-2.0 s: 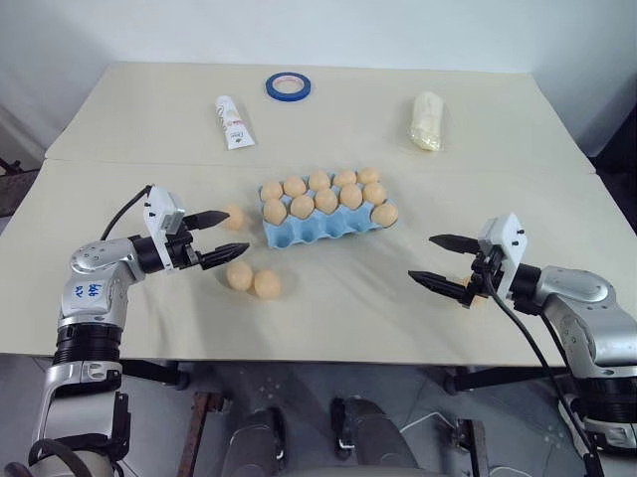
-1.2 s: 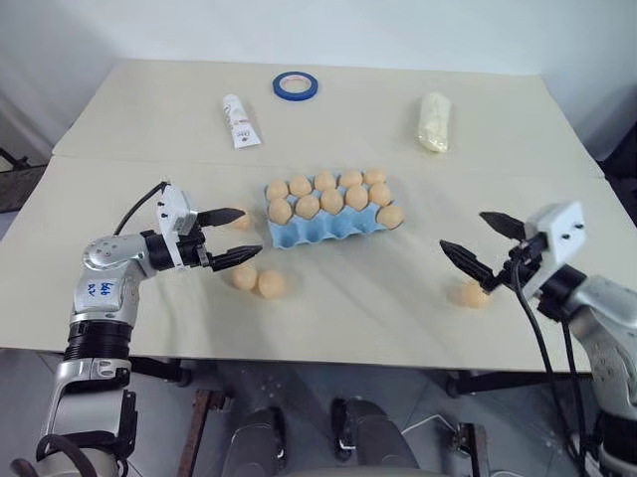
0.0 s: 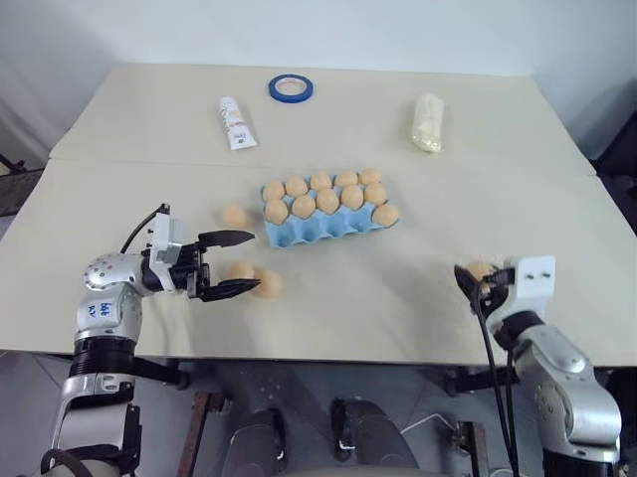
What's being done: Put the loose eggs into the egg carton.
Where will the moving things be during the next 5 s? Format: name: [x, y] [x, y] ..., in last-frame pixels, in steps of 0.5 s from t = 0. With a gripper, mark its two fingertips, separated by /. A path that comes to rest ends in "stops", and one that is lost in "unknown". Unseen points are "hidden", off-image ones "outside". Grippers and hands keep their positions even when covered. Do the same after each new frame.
brown egg: [479, 274] [439, 240] [398, 230] [358, 220] [359, 220] [360, 220] [361, 221] stops
brown egg: [268, 284] [265, 285] [265, 285] [265, 285] [265, 285] [266, 285] [267, 285] [275, 287] [285, 288] [293, 291] [303, 255]
left gripper: [255, 236]/[261, 282] [239, 229]/[251, 273] [221, 223]/[239, 265] [204, 217]/[228, 256] [215, 232]/[242, 268] [244, 241]/[274, 276] [272, 251]/[303, 284] [281, 262]/[313, 292] [281, 267]/[313, 296] [294, 273]/[313, 289] [308, 238]/[324, 251]
right gripper: [488, 270]/[455, 264] [459, 228]/[424, 237] [430, 215]/[397, 233] [401, 202]/[370, 230] [408, 230]/[385, 264] [411, 240]/[393, 276] [414, 248]/[400, 287] [416, 250]/[401, 288] stops

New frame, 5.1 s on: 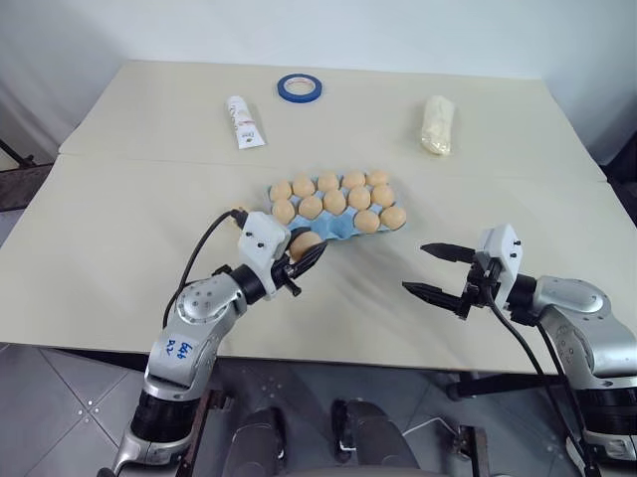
brown egg: [306, 246] [336, 222] [354, 209] [342, 223] stops
brown egg: hidden hidden hidden hidden [247, 276] [247, 277] [247, 266] [250, 238] [254, 210] [290, 206] [315, 229]
left gripper: [311, 229]/[327, 241] [341, 205]/[356, 219] [358, 188]/[379, 206] [318, 206]/[346, 238] [271, 229]/[299, 266] [220, 234]/[250, 267] [221, 227]/[248, 257] [243, 211]/[261, 235] [265, 195]/[275, 214] [300, 182]/[311, 209] [323, 191]/[337, 228]
right gripper: [420, 247]/[402, 283] [423, 241]/[403, 279] [433, 241]/[410, 277] [432, 240]/[410, 277] [432, 238]/[410, 277] [430, 235]/[409, 274] [429, 234]/[408, 272] [431, 235]/[409, 273] [432, 236]/[410, 273] [433, 237]/[410, 273] [436, 243]/[412, 279]

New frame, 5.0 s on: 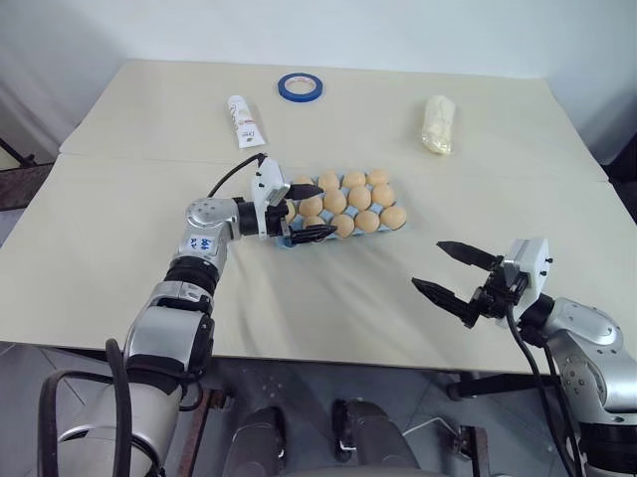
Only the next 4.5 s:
brown egg: hidden [240, 216] [242, 216] [243, 216] [242, 217] [238, 213] [253, 213] [282, 220] [288, 234] [288, 235]
left gripper: [323, 191]/[337, 228] [271, 168]/[291, 210] [177, 229]/[211, 252] [169, 220]/[207, 241] [221, 183]/[252, 204] [235, 201]/[260, 216] [252, 201]/[274, 218] [288, 200]/[303, 226] [272, 193]/[295, 223] [223, 201]/[247, 235]
right gripper: [436, 243]/[412, 279] [434, 240]/[410, 277] [428, 238]/[406, 276] [423, 237]/[402, 275] [421, 236]/[400, 272] [423, 241]/[402, 277] [425, 243]/[403, 279] [429, 247]/[406, 282] stops

